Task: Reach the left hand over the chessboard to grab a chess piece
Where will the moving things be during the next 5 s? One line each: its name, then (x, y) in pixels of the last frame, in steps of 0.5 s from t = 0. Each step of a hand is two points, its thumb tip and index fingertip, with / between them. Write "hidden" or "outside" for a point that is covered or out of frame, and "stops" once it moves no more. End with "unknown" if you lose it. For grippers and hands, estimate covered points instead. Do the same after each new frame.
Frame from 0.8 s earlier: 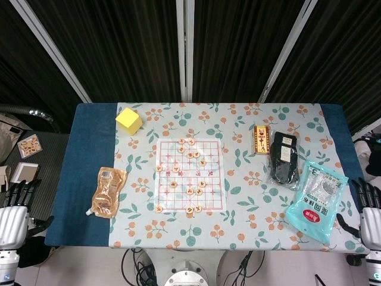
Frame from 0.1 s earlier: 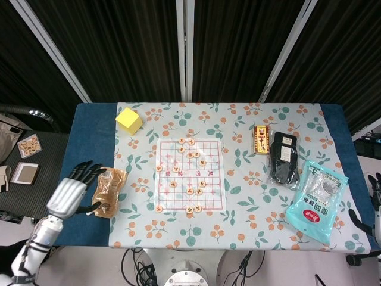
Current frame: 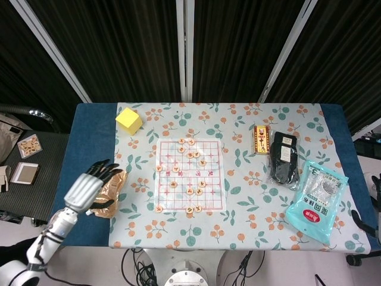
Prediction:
left robot hand: (113, 201)/(121, 170) (146, 198)/(157, 176) (159, 194)/(168, 177) (167, 192)/(175, 178) (170, 191)/(177, 179) (171, 189)/(176, 181) (172, 185)/(176, 177) (174, 182)/(178, 175) (175, 181)/(179, 173) (171, 179)/(178, 166) (117, 195)/(117, 169)
right robot hand: (353, 211)/(373, 176) (357, 213)/(379, 179) (360, 214)/(380, 180) (362, 214)/(380, 181) (364, 214)/(380, 181) (363, 214)/(380, 181) (362, 215)/(380, 181) (362, 214)/(380, 181) (361, 214)/(380, 181) (361, 214)/(380, 181) (353, 216)/(368, 183)

